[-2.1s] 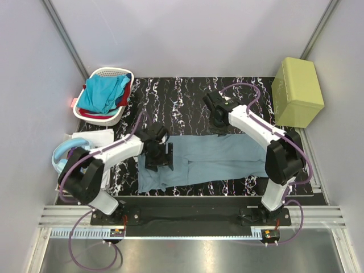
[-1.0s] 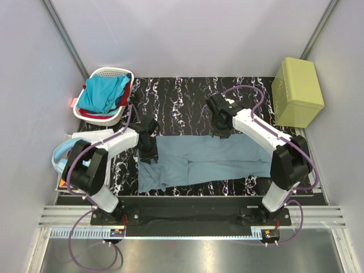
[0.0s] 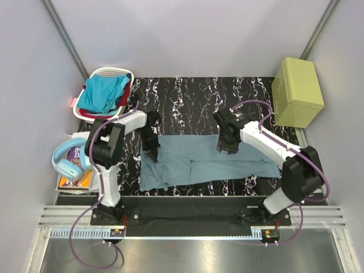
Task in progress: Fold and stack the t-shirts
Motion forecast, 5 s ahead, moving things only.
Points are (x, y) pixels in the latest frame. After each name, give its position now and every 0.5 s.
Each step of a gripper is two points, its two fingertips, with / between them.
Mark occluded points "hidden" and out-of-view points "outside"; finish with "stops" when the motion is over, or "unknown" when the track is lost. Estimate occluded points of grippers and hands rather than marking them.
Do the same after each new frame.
grey-blue t-shirt: (204, 160) (206, 150) (207, 143) (208, 139) (208, 139) (206, 145) (198, 148) (194, 150) stops
robot's left gripper: (157, 162)/(157, 162) (161, 146)/(161, 146) (164, 124)/(164, 124) (164, 123)/(164, 123) (164, 123)/(164, 123) (165, 122)/(165, 122) (171, 119)/(171, 119) (180, 119)/(180, 119) (183, 119)/(185, 119) (166, 92)/(183, 88) (159, 135)/(176, 132)
robot's right gripper: (221, 151)/(228, 153) (222, 151)/(229, 153) (230, 153)/(237, 155) (247, 151)/(253, 154) (244, 154)/(250, 157) (240, 164)/(240, 164) (220, 176)/(220, 176) (199, 184)/(199, 184) (193, 183)/(193, 183) (193, 138)/(204, 138) (202, 110)/(208, 111)

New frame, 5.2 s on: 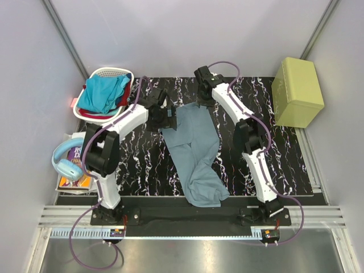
robot's left gripper: (158, 131)/(176, 129) (157, 129)/(175, 127) (156, 129)/(173, 127) (160, 133)/(169, 131) (167, 129)/(167, 129) (169, 113)/(170, 113) (170, 110)/(177, 108) (157, 100)/(174, 96) (174, 141)/(181, 141) (175, 137)/(184, 137) (176, 139)/(184, 139)
robot's right gripper: (201, 107)/(207, 108) (210, 109)/(216, 110) (206, 114)/(213, 115) (208, 115)/(208, 115) (209, 115)/(209, 115) (220, 112)/(220, 112) (226, 105)/(226, 105) (214, 100)/(226, 105) (218, 117)/(226, 119) (211, 108)/(217, 111) (208, 116)/(215, 118)

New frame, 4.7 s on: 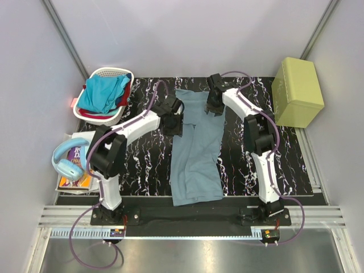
grey-blue t-shirt: (197, 146) (198, 146) (198, 146) (201, 141) (194, 131) (195, 129) stops
robot's left gripper: (174, 135)/(182, 136) (179, 145)/(187, 146) (185, 148)/(186, 148) (190, 139)/(191, 139) (186, 123)/(188, 122) (169, 126)/(187, 125) (152, 155)/(170, 154) (147, 154)/(165, 153) (145, 156)/(159, 154) (153, 163)/(163, 162) (160, 166)/(165, 166)
robot's right gripper: (208, 114)/(215, 115) (208, 117)/(215, 118) (212, 119)/(212, 119) (212, 112)/(212, 112) (212, 105)/(215, 106) (207, 103)/(222, 108) (206, 144)/(219, 146) (195, 176)/(210, 176) (192, 179)/(205, 180) (192, 180)/(204, 181) (197, 182)/(201, 183)

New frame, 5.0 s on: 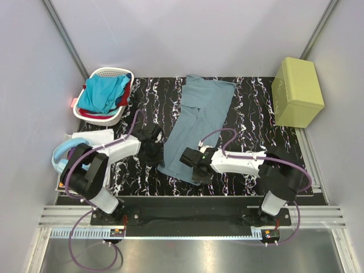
grey-blue t-shirt: (197, 129) (201, 131) (204, 134) (206, 135) (206, 130) (206, 125) (206, 122) (206, 120) (206, 118) stops
robot's left gripper: (160, 166)/(165, 166) (167, 174)/(170, 174) (176, 178)/(178, 179) (180, 181)/(181, 181) (182, 163)/(183, 163) (180, 157)/(181, 157) (181, 145)/(182, 146) (183, 126)/(184, 126) (185, 115)/(186, 115) (181, 116)/(189, 116) (172, 112)/(190, 111)
robot's right gripper: (197, 182)/(201, 183) (206, 183)/(206, 183) (217, 186)/(217, 186) (224, 187)/(224, 187) (217, 173)/(217, 173) (228, 169)/(228, 169) (228, 156)/(228, 156) (230, 135)/(230, 135) (229, 123)/(229, 123) (228, 125)/(229, 126) (225, 124)/(234, 127)

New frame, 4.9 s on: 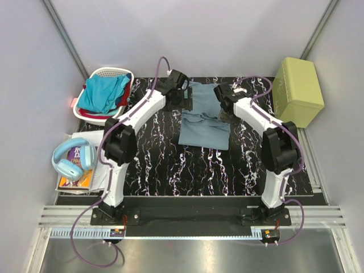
robot's left gripper: (173, 111)/(190, 110) (183, 137)/(198, 138) (190, 136)/(196, 136) (189, 139)/(195, 138) (189, 139)/(195, 139) (177, 135)/(195, 135) (171, 139)/(189, 139) (158, 134)/(176, 132) (173, 142)/(190, 141) (184, 154)/(202, 156) (170, 146)/(188, 146)
robot's right gripper: (225, 122)/(234, 125) (225, 143)/(225, 143) (216, 129)/(216, 129) (214, 127)/(214, 127) (216, 113)/(216, 113) (218, 105)/(224, 107) (211, 139)/(218, 140) (212, 147)/(219, 148) (215, 145)/(222, 147) (218, 150)/(225, 151) (239, 146)/(247, 149)

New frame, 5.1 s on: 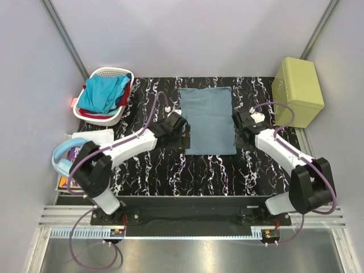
grey-blue t-shirt: (208, 121) (208, 121) (208, 121) (208, 121) (208, 121) (208, 124) (203, 135) (200, 139) (196, 124) (198, 118) (195, 112)
robot's left gripper: (171, 146)/(188, 146) (175, 147)/(192, 148) (177, 148)/(193, 149) (179, 151)/(194, 152) (188, 152)/(193, 152) (190, 153)/(190, 153) (185, 166)/(185, 166) (182, 169)/(182, 169) (173, 127)/(173, 127) (178, 112)/(178, 112) (175, 98)/(175, 98)
robot's right gripper: (240, 146)/(247, 148) (235, 148)/(242, 151) (234, 152)/(238, 153) (233, 153)/(236, 154) (234, 154)/(234, 154) (234, 156)/(234, 156) (234, 165)/(234, 165) (234, 166)/(234, 166) (225, 126)/(225, 126) (227, 106)/(227, 106) (225, 99)/(225, 99)

